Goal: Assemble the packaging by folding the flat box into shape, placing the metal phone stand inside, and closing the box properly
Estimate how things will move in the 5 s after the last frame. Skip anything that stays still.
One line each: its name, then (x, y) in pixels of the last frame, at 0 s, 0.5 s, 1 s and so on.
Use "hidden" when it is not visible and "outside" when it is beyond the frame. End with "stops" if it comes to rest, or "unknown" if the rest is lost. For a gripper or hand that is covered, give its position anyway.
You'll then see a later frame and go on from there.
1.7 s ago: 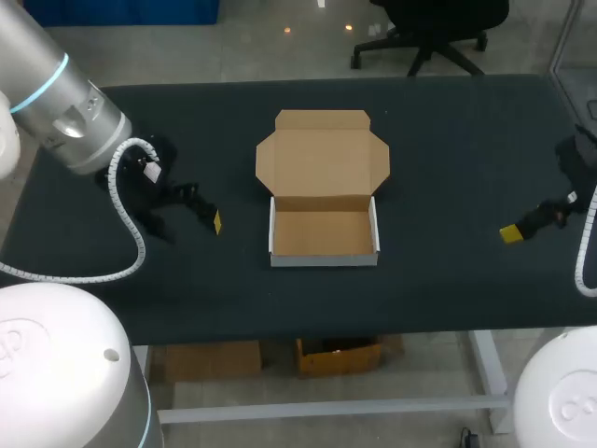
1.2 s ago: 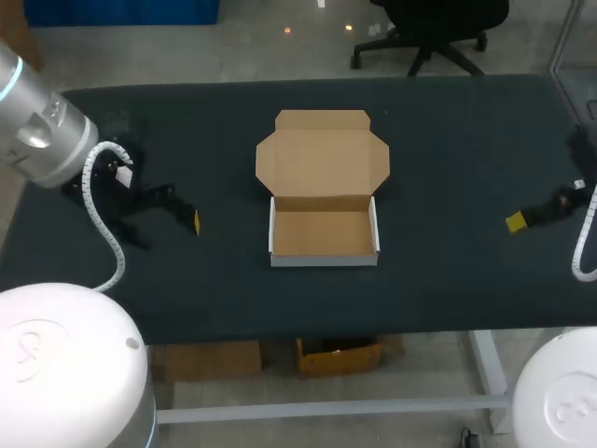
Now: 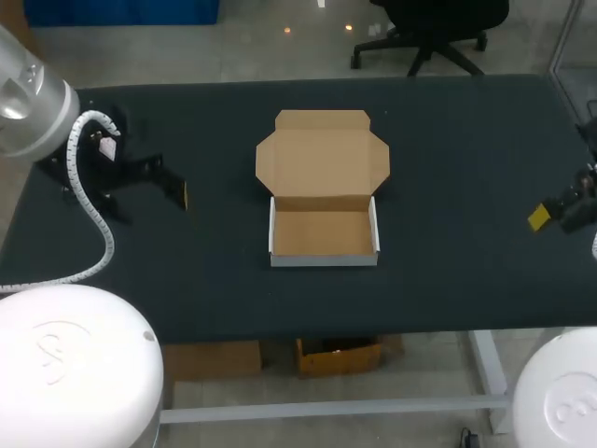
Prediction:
robot's left gripper: (151, 206) (151, 200) (150, 201) (148, 202) (144, 208) (152, 207) (146, 203) (151, 200) (152, 197) (158, 192) (147, 180)

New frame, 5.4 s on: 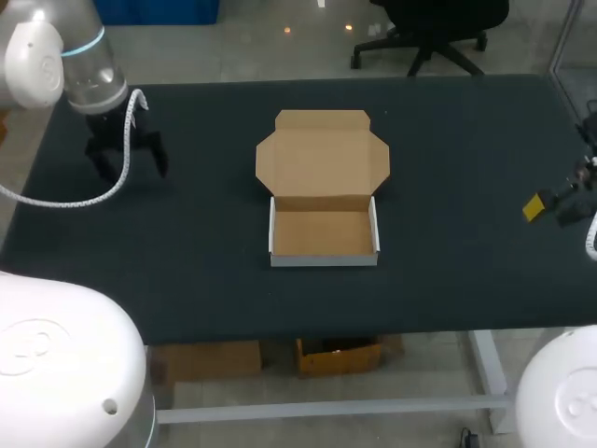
robot's left gripper: (137, 174) (128, 165) (124, 147) (126, 140) (119, 142) stops

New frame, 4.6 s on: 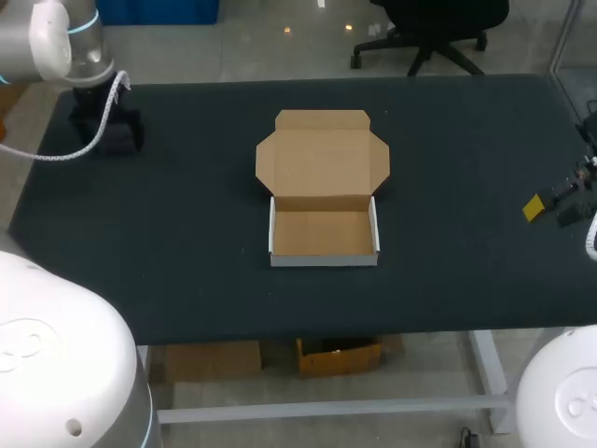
dark metal phone stand: (116, 133) (116, 133) (116, 133) (116, 133) (116, 133) (117, 129) (117, 126) stops
robot's left gripper: (115, 143) (116, 143) (116, 143) (117, 141) (117, 139) (118, 137) (119, 133) (118, 130) stops

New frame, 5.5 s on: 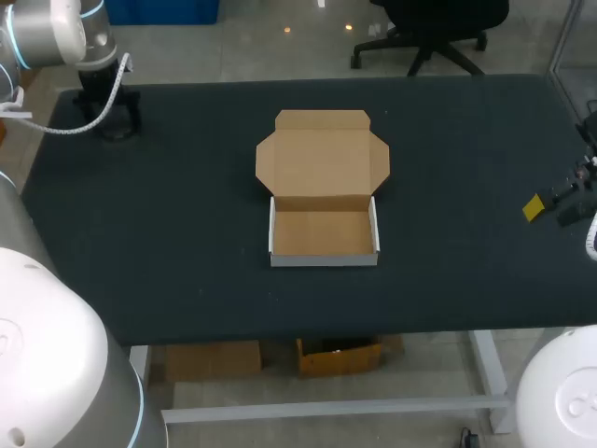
dark metal phone stand: (116, 121) (116, 121) (116, 123) (116, 124) (116, 126) (115, 127) (115, 128) (117, 132) (127, 134) (133, 139) (134, 142)
robot's left gripper: (116, 126) (115, 126) (115, 126) (115, 123) (115, 123) (114, 124) (114, 127) (115, 128) (125, 130) (132, 135) (133, 138)
robot's right gripper: (551, 214) (551, 214) (551, 214) (551, 214) (551, 214) (551, 214) (550, 207) (549, 225) (555, 224) (540, 224) (532, 227)

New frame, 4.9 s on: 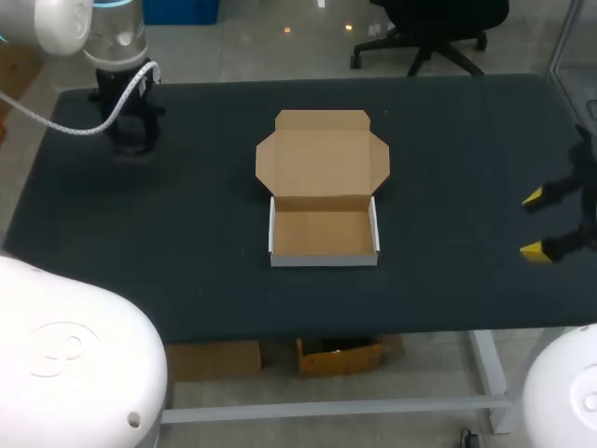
dark metal phone stand: (133, 142) (134, 143) (141, 143) (156, 146) (177, 157) (190, 167) (196, 168) (201, 173) (213, 181) (242, 191) (261, 200)
robot's left gripper: (133, 138) (133, 139) (140, 140) (155, 139) (178, 150) (191, 161) (193, 160) (197, 167) (213, 174) (242, 184) (261, 189)

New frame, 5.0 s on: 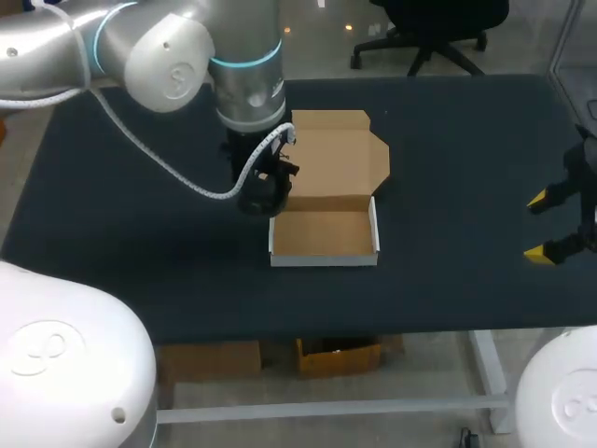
dark metal phone stand: (261, 200) (277, 205) (293, 211) (309, 217) (316, 222) (322, 228) stops
robot's left gripper: (261, 189) (277, 196) (294, 201) (307, 209) (319, 217) (325, 221) stops

